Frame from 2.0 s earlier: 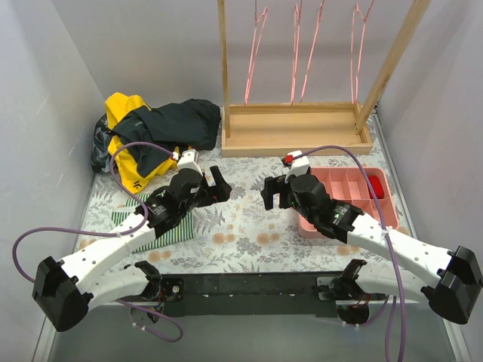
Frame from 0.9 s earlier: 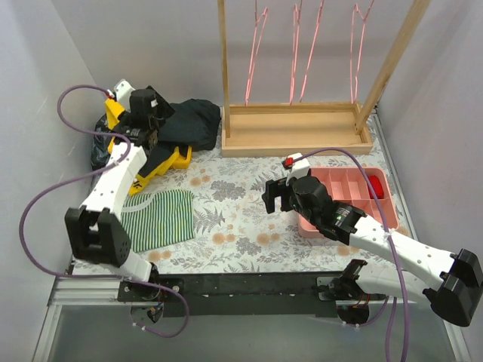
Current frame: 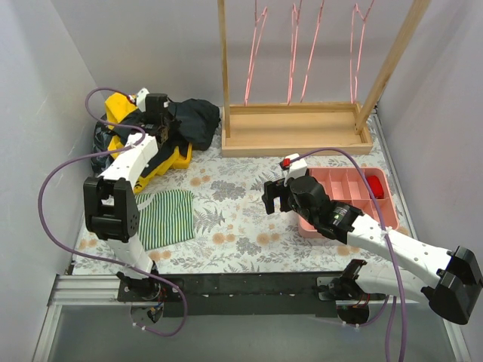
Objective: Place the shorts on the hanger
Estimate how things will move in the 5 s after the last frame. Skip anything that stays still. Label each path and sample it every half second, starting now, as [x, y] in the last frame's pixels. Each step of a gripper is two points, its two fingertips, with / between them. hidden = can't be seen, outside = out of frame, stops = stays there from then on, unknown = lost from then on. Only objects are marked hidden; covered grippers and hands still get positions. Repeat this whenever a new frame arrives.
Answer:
dark navy shorts: [168, 131] [168, 110] [164, 92] [153, 122] [172, 165] [169, 160] [170, 160] [193, 171] [233, 193] [239, 202] [239, 202]
robot's left gripper: [174, 124]/[175, 123] [159, 61]/[160, 60] [150, 35]/[151, 34] [140, 47]/[141, 47] [159, 97]/[160, 97] [157, 98]/[157, 98] [160, 99]/[160, 99] [156, 109]/[157, 109] [189, 195]/[196, 189] [214, 224]/[231, 221] [219, 235]/[239, 234]
robot's right gripper: [263, 196]/[287, 187] [263, 194]/[287, 185] [260, 195]/[283, 184] [237, 186]/[257, 177] [204, 201]/[221, 195] [213, 190]/[227, 188] [209, 195]/[220, 193] [254, 173]/[254, 173] [261, 167]/[261, 167] [262, 179]/[262, 179] [260, 178]/[260, 178]

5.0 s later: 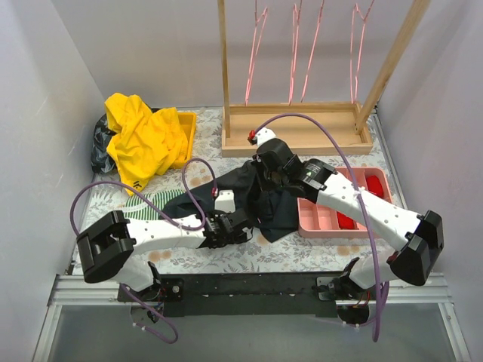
dark navy shorts: [239, 202] [238, 200] [236, 186] [244, 159] [243, 195] stops
robot's left gripper: [220, 234]/[239, 233] [222, 213]/[224, 213] [217, 135]/[219, 134] [207, 112]/[209, 111] [202, 184]/[203, 184] [208, 192]/[212, 190] [210, 191]/[214, 190] [211, 192]/[214, 191] stops
robot's right gripper: [260, 178]/[260, 178] [268, 181]/[268, 181] [284, 158]/[284, 158] [281, 121]/[281, 121] [292, 189]/[292, 189] [281, 191]/[297, 186] [301, 138]/[324, 135] [351, 79]/[375, 81] [357, 58]/[377, 59] [356, 63]/[366, 63] [356, 66]/[359, 66]

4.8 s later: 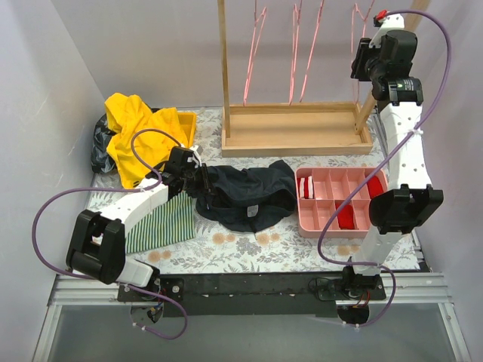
pink wire hanger: [359, 47] [361, 45] [363, 43] [364, 51] [349, 93] [307, 159] [270, 200] [261, 202] [258, 196] [247, 200] [235, 202]
robot's left gripper: [214, 194]/[217, 193] [214, 193]/[217, 192] [215, 193]/[218, 192] [215, 193]/[217, 192] [214, 193]/[216, 193] [212, 192]/[213, 192] [212, 189]/[213, 188] [209, 186]/[210, 186] [205, 188]/[206, 188] stops
robot's right gripper: [354, 64]/[363, 64] [359, 65]/[359, 65] [363, 63]/[363, 63] [363, 67]/[363, 67] [358, 106]/[358, 106] [305, 203]/[305, 203] [290, 217]/[290, 217] [280, 223]/[280, 223] [278, 215]/[278, 215] [272, 217]/[272, 217] [256, 216]/[256, 216]

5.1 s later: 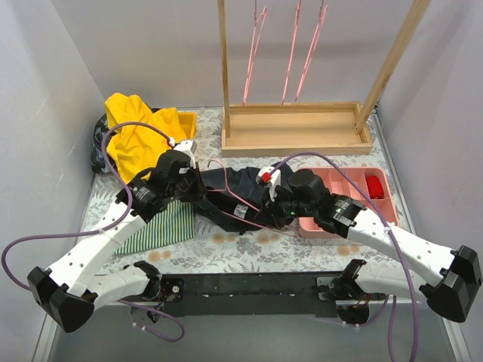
dark navy shorts: [243, 197] [240, 199] [239, 199] [239, 199] [238, 199] [235, 198] [232, 197] [230, 197] [228, 196] [225, 194] [225, 191]
pink wire hanger: [233, 202] [226, 206] [224, 207] [224, 206] [219, 203] [215, 197] [213, 193] [211, 193] [211, 193] [211, 192] [210, 182]
robot's left gripper: [205, 191]/[206, 191] [197, 200]/[210, 200] [207, 188]/[221, 191] [219, 185]/[227, 186] [214, 182]/[215, 182] [211, 177]/[213, 177] [204, 169]/[206, 169] [206, 171]/[207, 171] [205, 169]/[206, 169] [201, 170]/[203, 170] [200, 166]/[202, 166]
robot's right gripper: [254, 218]/[254, 218] [242, 219]/[242, 219] [240, 220]/[240, 220] [240, 220]/[240, 220] [248, 216]/[256, 205] [273, 221]/[282, 215] [269, 236]/[278, 228] [263, 229]/[273, 221] [273, 217]/[273, 217] [280, 201]/[280, 201] [276, 191]/[276, 191]

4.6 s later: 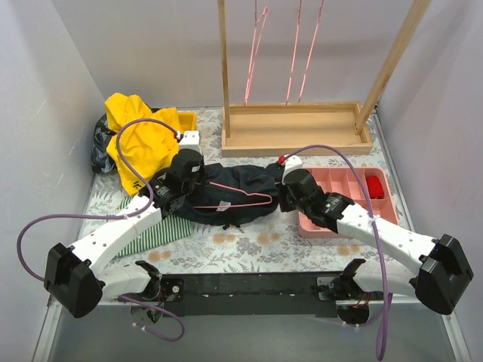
dark navy shorts: [225, 194] [225, 189] [225, 185] [229, 171] [231, 166] [227, 169] [226, 176] [228, 181] [230, 182] [234, 183] [237, 186]
pink wire hanger: [211, 192] [210, 179] [209, 165] [214, 144] [220, 132] [225, 140] [221, 152] [225, 158] [230, 156] [232, 155] [237, 157]
robot's left gripper: [201, 169]/[202, 169] [201, 164]/[202, 164] [194, 144]/[195, 144] [208, 120]/[210, 120] [216, 99]/[218, 99] [223, 112]/[225, 113] [220, 123]/[222, 123] [230, 129]/[232, 129] [237, 128]/[239, 129] [238, 125]/[240, 126] [241, 126]/[243, 127]
robot's right gripper: [278, 197]/[278, 197] [274, 189]/[274, 189] [262, 169]/[262, 169] [246, 129]/[246, 129] [269, 125]/[269, 125] [284, 149]/[284, 149] [280, 175]/[293, 159] [267, 192]/[277, 172] [279, 200]/[289, 177] [272, 203]/[282, 180] [275, 196]/[283, 182]

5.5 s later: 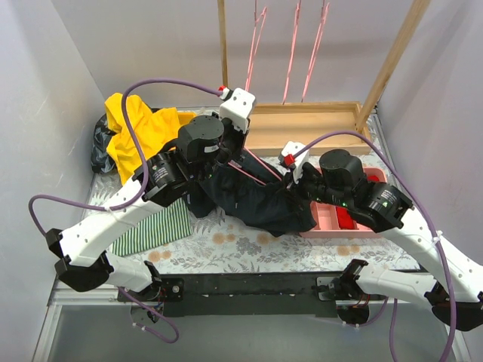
dark navy shorts: [241, 188] [251, 189] [257, 185] [274, 180] [296, 160] [335, 132] [352, 102] [352, 101] [352, 97] [353, 93] [355, 89]
pink wire hanger: [242, 159] [261, 161] [287, 160] [309, 153] [327, 118] [375, 68] [381, 44] [382, 42] [382, 37] [382, 33] [385, 30]
robot's left gripper: [247, 129]/[249, 130] [237, 118]/[269, 134] [229, 110]/[263, 126] [210, 101]/[245, 113] [213, 113]/[247, 124] [213, 129]/[244, 141] [224, 151]/[254, 165] [228, 150]/[257, 164] [231, 151]/[260, 166] [234, 151]/[263, 166] [238, 153]/[266, 168]
robot's right gripper: [277, 190]/[277, 190] [292, 199]/[292, 198] [308, 207]/[308, 206] [321, 207]/[322, 207] [318, 164]/[318, 164] [354, 121]/[355, 122] [371, 89]/[371, 89] [376, 87]/[377, 87] [378, 82]/[379, 82] [379, 79]/[379, 79] [380, 76]/[381, 76]

